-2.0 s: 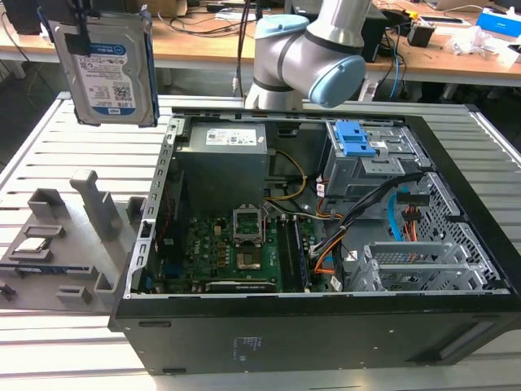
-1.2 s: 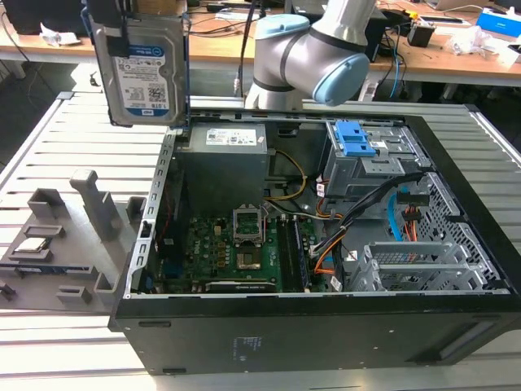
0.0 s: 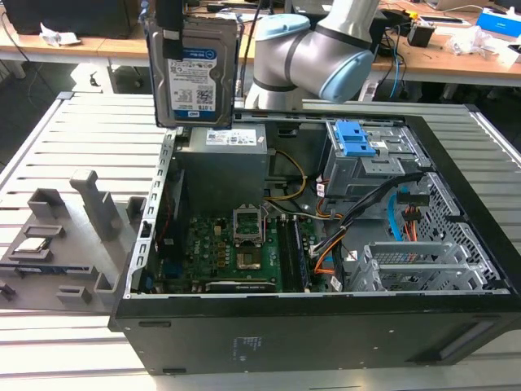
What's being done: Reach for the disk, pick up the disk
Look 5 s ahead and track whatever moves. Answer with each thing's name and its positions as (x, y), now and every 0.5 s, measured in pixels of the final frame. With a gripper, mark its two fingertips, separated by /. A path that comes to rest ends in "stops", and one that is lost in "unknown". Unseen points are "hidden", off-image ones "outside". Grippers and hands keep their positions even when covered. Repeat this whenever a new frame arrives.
hard disk in blue caddy: (194, 72) (214, 73) (234, 74) (255, 75) (276, 75) (303, 77) (326, 77) (333, 78) (338, 82) (342, 92) (347, 101)
gripper: (177, 42)/(175, 52) (197, 43)/(196, 53) (220, 44)/(221, 54) (241, 46)/(243, 55) (265, 47)/(268, 57) (293, 49)/(297, 58) (315, 50)/(320, 59) (323, 50)/(328, 60) (325, 54)/(330, 64) (330, 66)/(336, 77) (334, 76)/(340, 88)

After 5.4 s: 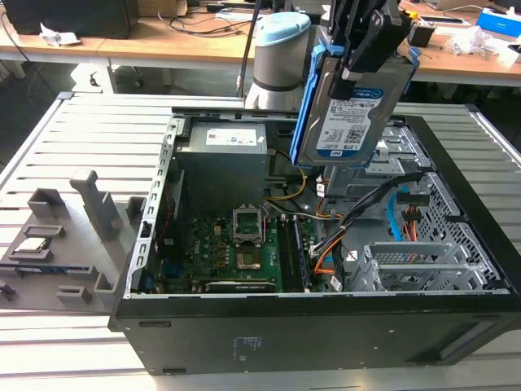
hard disk in blue caddy: (350, 109) (354, 116) (358, 124) (363, 134) (368, 141) (371, 146) (376, 156) (382, 169) (388, 180) (393, 191) (399, 204)
gripper: (336, 81)/(343, 93) (339, 87)/(346, 100) (342, 95)/(349, 109) (346, 103)/(353, 118) (349, 111)/(357, 127) (352, 119)/(361, 136) (357, 130)/(366, 148) (360, 139)/(370, 158) (365, 150)/(376, 172) (370, 162)/(382, 185) (374, 172)/(386, 196)

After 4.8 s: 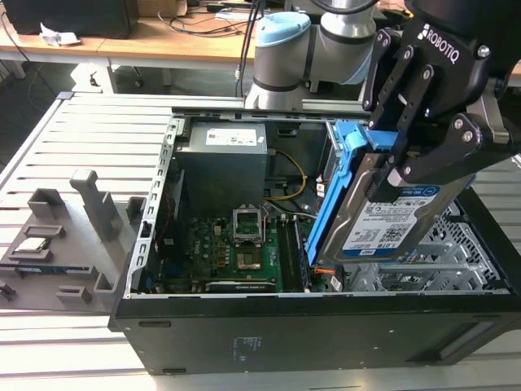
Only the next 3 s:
hard disk in blue caddy: (396, 197) (403, 214) (413, 222) (427, 218) (442, 214) (456, 210) (471, 205)
gripper: (373, 168)/(385, 192) (379, 182)/(391, 208) (385, 196)/(398, 224) (382, 181)/(394, 209) (411, 182)/(424, 210) (441, 180)/(456, 207) (461, 177)/(477, 203)

